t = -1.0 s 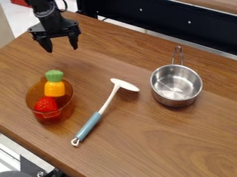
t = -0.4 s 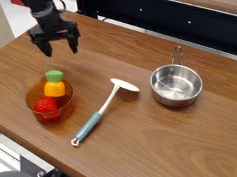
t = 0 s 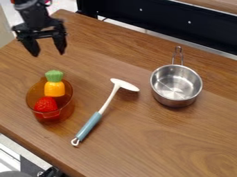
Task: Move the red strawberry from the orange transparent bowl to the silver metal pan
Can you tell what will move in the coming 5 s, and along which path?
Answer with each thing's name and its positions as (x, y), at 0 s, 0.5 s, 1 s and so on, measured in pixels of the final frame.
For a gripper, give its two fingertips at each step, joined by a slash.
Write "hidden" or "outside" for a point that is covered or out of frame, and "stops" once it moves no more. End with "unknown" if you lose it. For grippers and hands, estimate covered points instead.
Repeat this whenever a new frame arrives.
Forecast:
black robot gripper: (36, 56)/(62, 54) (14, 71)/(40, 70) (15, 88)/(42, 89) (23, 93)/(50, 95) (30, 99)/(59, 100) (26, 100)/(54, 103) (29, 103)/(56, 106) (30, 105)/(58, 108) (32, 105)/(61, 107) (31, 104)/(61, 107) (31, 104)/(59, 108)

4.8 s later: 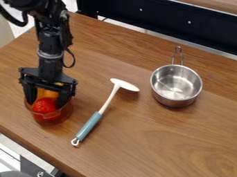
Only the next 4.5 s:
red strawberry: (45, 109) (45, 108) (46, 108) (42, 101) (39, 95) (41, 86) (62, 66) (84, 49) (118, 54) (158, 62)
toy pineapple with green top: (53, 86) (52, 86) (53, 85) (53, 89) (53, 93) (54, 96) stops
black robot gripper: (30, 105)/(59, 108) (33, 103)/(58, 109) (35, 102)/(58, 108) (32, 96)/(55, 101) (28, 89)/(52, 94) (29, 80)/(53, 84) (49, 63)/(72, 62) (69, 48)/(91, 43) (103, 55)/(125, 48) (143, 63)/(165, 56)

